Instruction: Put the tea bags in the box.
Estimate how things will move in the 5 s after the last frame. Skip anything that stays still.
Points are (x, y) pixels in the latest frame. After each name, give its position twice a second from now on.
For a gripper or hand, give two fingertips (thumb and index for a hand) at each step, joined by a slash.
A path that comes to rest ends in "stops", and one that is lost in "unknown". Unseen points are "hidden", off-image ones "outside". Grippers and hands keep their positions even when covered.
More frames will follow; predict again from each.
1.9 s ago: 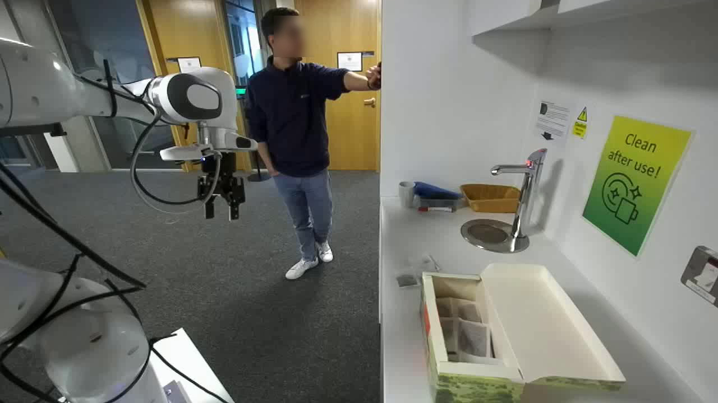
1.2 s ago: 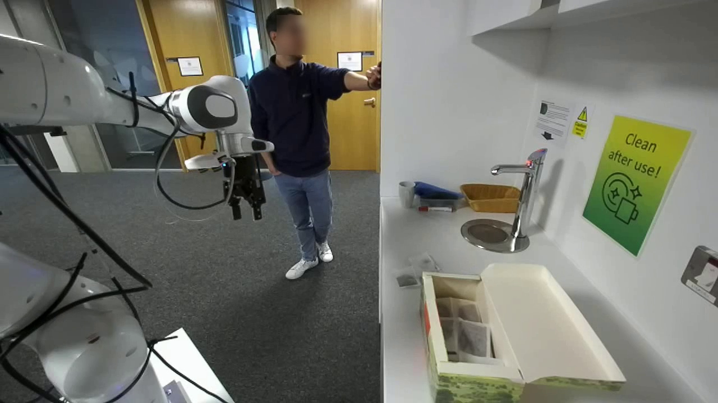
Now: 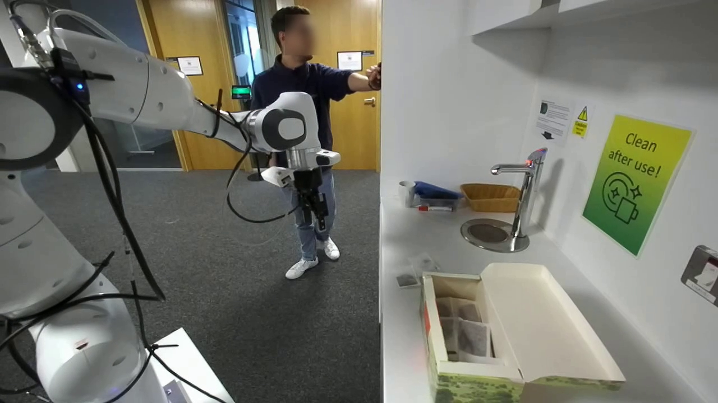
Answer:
gripper: (323, 231)/(310, 223) (323, 231)/(309, 223) (323, 231)/(309, 223) (323, 231)/(309, 223) (323, 231)/(309, 223) (332, 238)/(319, 229) (366, 241)/(354, 233) (389, 243)/(377, 233) (389, 243)/(377, 233) (397, 253)/(385, 243) (401, 256)/(390, 246)

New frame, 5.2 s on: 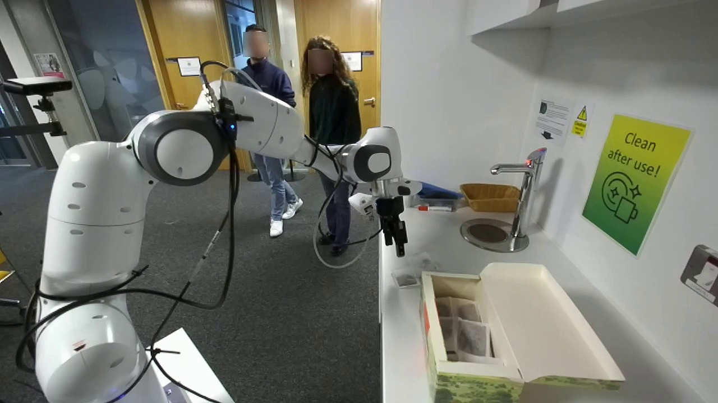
tea bag: (406, 278) (406, 278) (406, 278) (406, 278) (406, 278) (406, 278) (406, 278) (407, 278) (409, 276) (410, 269) (412, 250)
hand on the right: outside outside outside outside outside outside outside outside (328, 59)/(326, 51) (334, 89)/(335, 81) (344, 177)/(346, 182)
gripper: (401, 256)/(390, 246) (401, 256)/(390, 246) (400, 261)/(389, 251) (401, 266)/(389, 255) (405, 269)/(394, 258) (413, 274)/(401, 264) (415, 274)/(406, 266) (412, 273)/(410, 271) (411, 272)/(411, 271) (412, 257)/(412, 257) (415, 237)/(415, 237)

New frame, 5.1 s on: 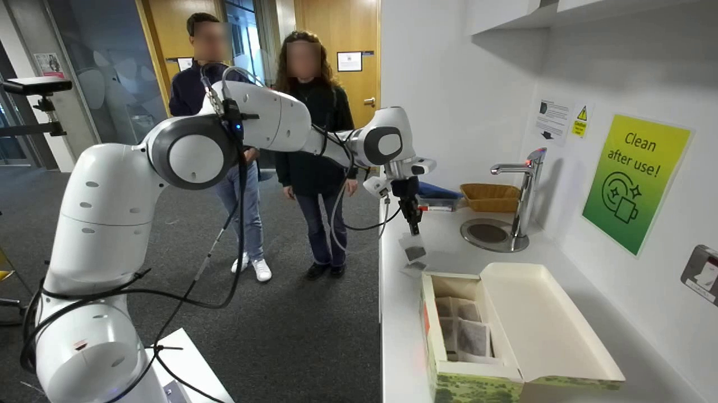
tea bag: (413, 247) (420, 247) (427, 247) (434, 248) (445, 273) (452, 290) (460, 304) (466, 312) stops
hand on the left: (293, 195)/(291, 199) (293, 195)/(291, 199) (294, 195)/(291, 199) (294, 195)/(292, 199) (297, 194)/(295, 198) (307, 193)/(305, 199) (301, 193)/(299, 198) (294, 194)/(292, 199) stops
gripper: (416, 234)/(416, 234) (419, 221)/(419, 221) (423, 216)/(423, 216) (441, 233)/(441, 233) (454, 260)/(454, 260) (463, 284)/(463, 284) (470, 298)/(470, 297) (470, 306)/(471, 295) (462, 294)/(461, 269) (439, 246)/(434, 224) (425, 237)/(417, 217)

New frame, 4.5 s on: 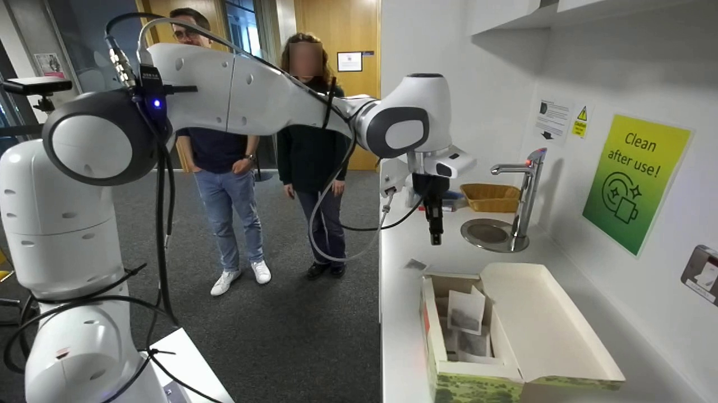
white mug: (407, 194) hidden hidden hidden hidden hidden hidden hidden hidden (382, 194) (357, 187)
hand on the left: (294, 194)/(292, 198) (295, 194)/(293, 198) (296, 194)/(295, 199) (303, 199)/(301, 204) (305, 201)/(303, 205) (305, 202)/(302, 207) (302, 201)/(300, 207) (306, 200)/(304, 206) (339, 195)/(339, 200) (368, 189)/(370, 193) (344, 182)/(346, 186)
hand on the right: (333, 190)/(335, 197) (334, 190)/(337, 196) (336, 192)/(338, 197) (341, 200)/(343, 206) (343, 204)/(345, 209) (347, 203)/(349, 209) (341, 202)/(344, 208) (344, 202)/(346, 208) (352, 213)/(355, 220) (360, 224)/(362, 232) (362, 233)/(364, 241)
gripper: (438, 245)/(433, 223) (424, 237)/(416, 217) (423, 243)/(411, 226) (429, 246)/(415, 230) (426, 255)/(413, 238) (426, 262)/(413, 246) (426, 265)/(414, 249) (425, 269)/(412, 253) (422, 267)/(409, 252) (421, 272)/(409, 256) (419, 271)/(411, 261)

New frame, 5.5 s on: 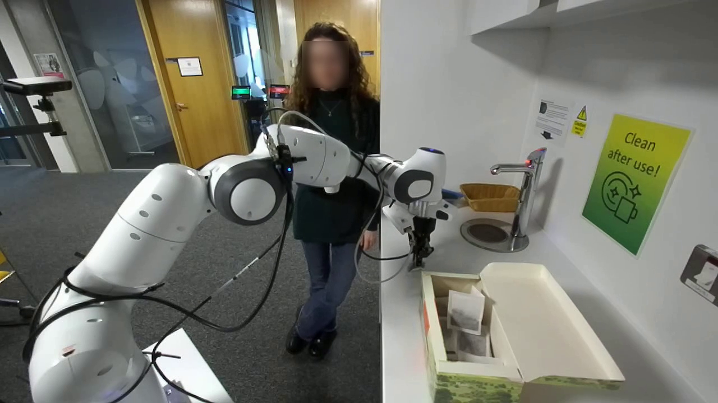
tea bag: (418, 265) (423, 255) (438, 238) (452, 263) (454, 285) (453, 295) (452, 299) (450, 302) stops
white mug: (331, 179) (330, 169) (329, 166) (336, 170) (352, 174) (331, 162) (317, 155) (321, 159) (324, 162) (355, 179) (387, 194)
hand on the left: (320, 175)/(321, 179) (317, 163)/(319, 168) (316, 158)/(319, 163) (325, 160)/(327, 167) (340, 164)/(343, 171) (320, 153)/(323, 159) (307, 148)/(309, 152) (311, 151)/(313, 156) (315, 155)/(317, 160) (348, 169)/(349, 174) (377, 183)/(379, 189)
hand on the right: (363, 242)/(366, 251) (363, 242)/(366, 251) (363, 242)/(366, 251) (363, 242)/(366, 251) (364, 240)/(366, 249) (358, 235)/(360, 242) (354, 227)/(356, 234) (355, 219)/(357, 226) (356, 211)/(359, 218) (364, 208)/(365, 215) (372, 208)/(373, 215)
gripper: (417, 266)/(416, 264) (424, 255)/(423, 253) (440, 238)/(439, 236) (456, 262)/(455, 260) (459, 289)/(455, 277) (454, 289)/(446, 263) (449, 285)/(443, 258) (445, 291)/(442, 265) (449, 296)/(447, 269) (451, 301)/(449, 274) (458, 294)/(455, 266)

